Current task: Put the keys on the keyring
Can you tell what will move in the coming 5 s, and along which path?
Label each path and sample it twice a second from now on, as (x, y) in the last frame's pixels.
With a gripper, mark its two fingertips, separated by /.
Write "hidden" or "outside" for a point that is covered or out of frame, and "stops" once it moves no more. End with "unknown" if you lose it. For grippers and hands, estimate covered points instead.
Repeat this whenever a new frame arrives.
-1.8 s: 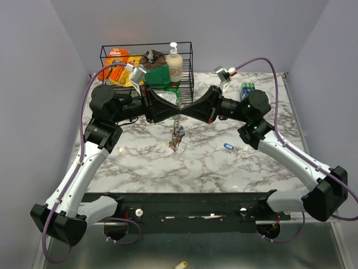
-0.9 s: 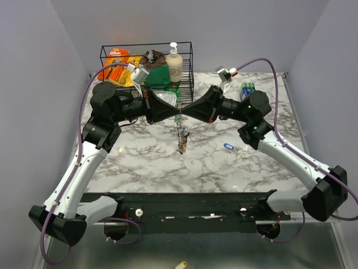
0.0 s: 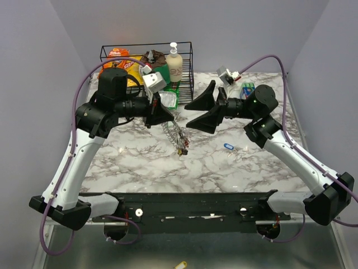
large metal keyring with tagged keys: (176, 133) (179, 137) (182, 137) (186, 137) (185, 137) (182, 139) (189, 129) (195, 118) (197, 119) (195, 117) (193, 119)
robot's left gripper: (174, 117)/(174, 117) (183, 120)/(183, 120) (186, 123)/(186, 123) (186, 124)/(186, 124) (185, 123)/(185, 123) (186, 120)/(187, 124) (182, 101)/(188, 113) (181, 94)/(187, 108) (192, 101)/(189, 116) (193, 104)/(191, 117) (194, 102)/(193, 112)
robot's right gripper: (186, 123)/(185, 107) (186, 131)/(184, 117) (186, 128)/(185, 118) (186, 124)/(186, 120) (186, 124)/(186, 124) (186, 123)/(186, 123) (192, 112)/(192, 112) (198, 103)/(198, 103) (201, 101)/(201, 101) (199, 102)/(199, 102) (197, 103)/(197, 103)

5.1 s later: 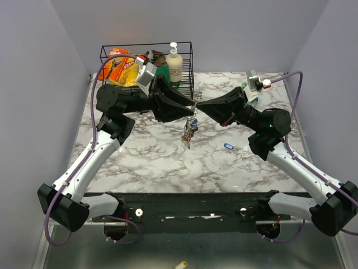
large metal keyring with tagged keys: (192, 119) (194, 120) (194, 120) (194, 129) (184, 162) stops
robot's left gripper: (194, 102)/(194, 110) (195, 103)/(195, 104) (196, 102)/(196, 102) (194, 104)/(194, 104) (187, 117)/(187, 117) (175, 134)/(177, 135) (161, 136)/(170, 138) (159, 141)/(169, 141) (153, 150)/(164, 149) (151, 151)/(162, 150) (163, 154)/(173, 154)
robot's right gripper: (197, 103)/(197, 103) (197, 104)/(197, 104) (198, 104)/(198, 104) (197, 115)/(196, 102) (192, 121)/(194, 108) (187, 132)/(193, 123) (190, 153)/(200, 147) (197, 161)/(210, 157) (190, 149)/(203, 144) (187, 149)/(199, 144) (186, 148)/(198, 144)

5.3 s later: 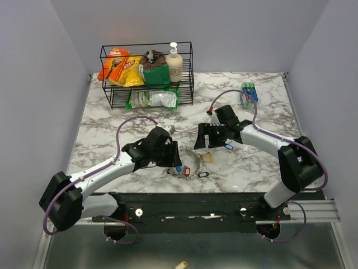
robot's left gripper: (173, 163)/(181, 164) (179, 174)/(184, 174) (179, 173)/(181, 174) (179, 175)/(181, 175) (178, 176)/(179, 176) (177, 170)/(177, 170) (177, 153)/(177, 153) (175, 151)/(175, 151) (180, 157)/(180, 157) (187, 157)/(187, 157) (187, 156)/(187, 156)
robot's right gripper: (194, 148)/(208, 147) (198, 150)/(211, 149) (200, 152)/(213, 151) (200, 152)/(213, 152) (199, 151)/(212, 150) (199, 150)/(212, 149) (195, 141)/(204, 134) (196, 142)/(199, 129) (197, 145)/(196, 132) (191, 153)/(188, 141) (190, 155)/(188, 146)

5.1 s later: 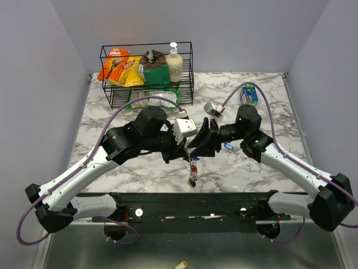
large metal keyring with tagged keys: (191, 164) (190, 166) (189, 161) (189, 163) (190, 163) (190, 163) (191, 163) (191, 163) (190, 163) (190, 163) (188, 155)
robot's left gripper: (188, 155)/(188, 155) (188, 154)/(188, 154) (189, 152)/(189, 152) (190, 152)/(190, 152) (190, 152)/(190, 152) (191, 153)/(191, 153) (191, 153)/(191, 153) (191, 152)/(191, 152) (191, 152)/(191, 152) (191, 151)/(191, 151) (187, 130)/(193, 139)
robot's right gripper: (190, 155)/(188, 147) (189, 154)/(188, 150) (189, 154)/(188, 152) (189, 153)/(189, 153) (194, 157)/(191, 146) (192, 156)/(190, 147) (191, 153)/(190, 149) (191, 154)/(190, 149) (191, 152)/(191, 152) (191, 151)/(191, 151) (192, 142)/(192, 142)

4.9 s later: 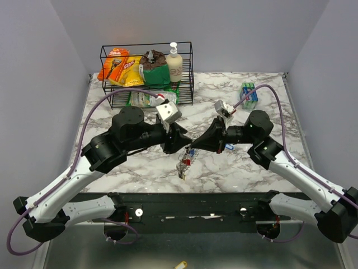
large metal keyring with tagged keys: (187, 157) (191, 147) (191, 153) (188, 151) (186, 157) (186, 171) (187, 178) (187, 184) stops
robot's left gripper: (188, 132)/(193, 140) (184, 125)/(191, 136) (180, 121)/(184, 132) (180, 130)/(178, 142) (177, 132)/(178, 141) (179, 127)/(181, 137) (175, 125)/(181, 134) (168, 142)/(176, 144) (158, 141)/(168, 145) (160, 145)/(170, 148) (168, 137)/(178, 140)
robot's right gripper: (191, 145)/(191, 145) (196, 134)/(196, 134) (195, 138)/(195, 138) (191, 137)/(191, 137) (188, 133)/(188, 133) (188, 134)/(188, 134) (186, 141)/(186, 141) (192, 151)/(193, 149) (203, 156)/(211, 148) (204, 163)/(215, 156) (198, 157)/(209, 152)

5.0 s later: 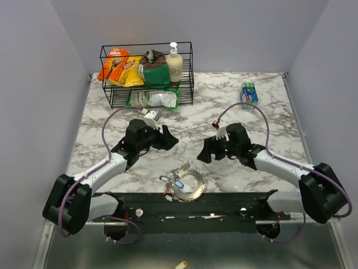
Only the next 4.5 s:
large metal keyring with tagged keys: (187, 184) (187, 184) (187, 184) (187, 184) (184, 183) (180, 182) stops
robot's left gripper: (168, 137)/(178, 140) (176, 144)/(186, 148) (180, 148)/(189, 153) (181, 149)/(189, 154) (181, 149)/(189, 154) (181, 148)/(189, 154) (171, 151)/(181, 155) (164, 160)/(172, 162) (159, 158)/(168, 158) (143, 146)/(152, 143)
robot's right gripper: (198, 157)/(209, 152) (199, 164)/(210, 159) (202, 180)/(211, 178) (202, 185)/(208, 184) (201, 186)/(203, 186) (196, 179)/(196, 179) (191, 172)/(194, 171) (191, 172)/(197, 169) (182, 168)/(191, 162) (168, 166)/(176, 159)

